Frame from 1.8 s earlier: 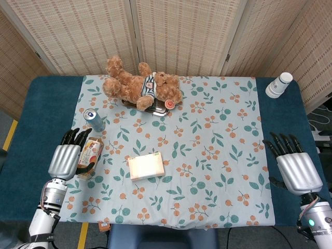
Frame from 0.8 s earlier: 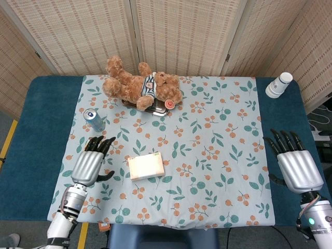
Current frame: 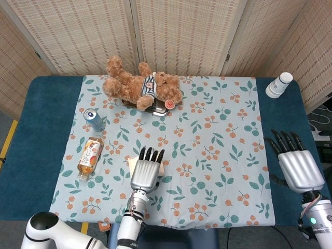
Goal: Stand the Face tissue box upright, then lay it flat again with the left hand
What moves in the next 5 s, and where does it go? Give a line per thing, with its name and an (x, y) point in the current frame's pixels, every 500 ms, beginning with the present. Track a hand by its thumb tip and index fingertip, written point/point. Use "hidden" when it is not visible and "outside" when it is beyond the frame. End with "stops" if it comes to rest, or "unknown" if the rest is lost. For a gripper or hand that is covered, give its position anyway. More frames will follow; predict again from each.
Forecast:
white tissue box: (146, 167) (146, 167) (146, 167) (146, 167) (149, 166) (160, 153) (157, 135) (145, 132) (142, 136) (141, 140) (139, 142)
left robot hand: (158, 183)/(164, 150) (157, 179)/(162, 146) (157, 177)/(162, 146) (157, 177)/(162, 149) (158, 175)/(162, 149) (169, 163)/(168, 137) (162, 143)/(152, 119) (149, 138)/(137, 117) (146, 143)/(135, 122) (145, 146)/(134, 125) (143, 148)/(129, 124)

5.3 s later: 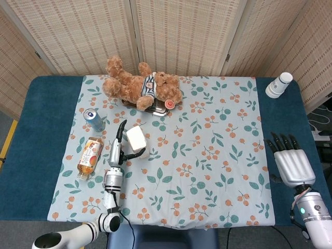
white tissue box: (138, 142) (138, 142) (138, 142) (138, 142) (138, 142) (138, 142) (138, 142) (137, 142) (136, 142) (137, 141) (161, 135)
left robot hand: (145, 148)/(126, 120) (145, 149)/(127, 116) (146, 146)/(136, 112) (143, 156)/(146, 121) (141, 153)/(145, 118) (140, 150)/(142, 115) (142, 150)/(143, 116) (139, 150)/(139, 117) (137, 150)/(137, 120) (138, 149)/(138, 121) (157, 144)/(153, 117)

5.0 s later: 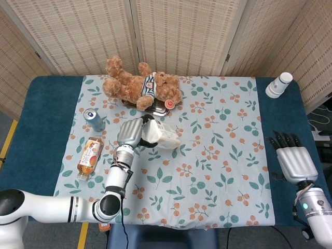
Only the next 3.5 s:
white tissue box: (161, 135) (160, 130) (154, 138) (153, 144) (151, 146) stops
left robot hand: (157, 144)/(153, 117) (152, 143)/(146, 118) (146, 151)/(139, 128) (145, 156)/(138, 135) (143, 158)/(135, 136) (143, 158)/(130, 129) (144, 150)/(130, 117) (131, 132)/(128, 104)

